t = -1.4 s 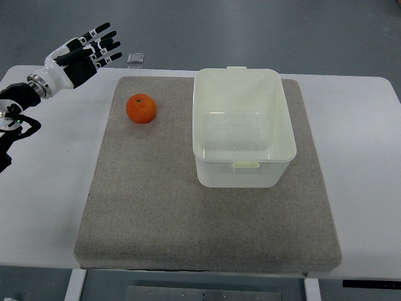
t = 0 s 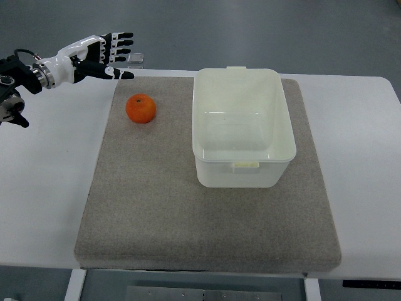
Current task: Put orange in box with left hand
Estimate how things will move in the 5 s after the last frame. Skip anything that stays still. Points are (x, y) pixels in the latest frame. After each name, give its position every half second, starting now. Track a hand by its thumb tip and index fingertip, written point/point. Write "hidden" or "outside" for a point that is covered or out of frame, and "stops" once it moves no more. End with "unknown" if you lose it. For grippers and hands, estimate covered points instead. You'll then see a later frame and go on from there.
orange: (141, 108) (141, 108) (141, 108) (141, 108) (142, 108) (142, 106) (139, 95) (123, 54) (153, 30) (210, 48) (234, 73)
left robot hand: (133, 76)/(133, 35) (130, 98)/(142, 53) (128, 116)/(152, 74) (130, 121)/(155, 85) (134, 122)/(155, 93) (137, 123)/(156, 99) (134, 112)/(153, 87) (118, 75)/(141, 45) (146, 53)/(173, 22) (199, 71)/(232, 41) (221, 94)/(255, 67)

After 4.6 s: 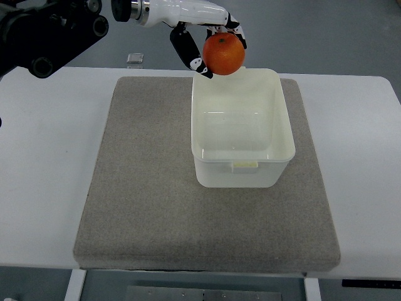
orange: (224, 54) (236, 78) (242, 97) (237, 120) (225, 149) (218, 161) stops
left robot hand: (212, 77)/(246, 48) (223, 99)/(257, 73) (229, 117)/(262, 93) (228, 123)/(269, 92) (229, 100)/(268, 49) (204, 56)/(211, 10) (171, 34)/(164, 1) (145, 27)/(142, 3) (128, 22)/(124, 9) (111, 19)/(111, 7) (103, 16)/(105, 6)

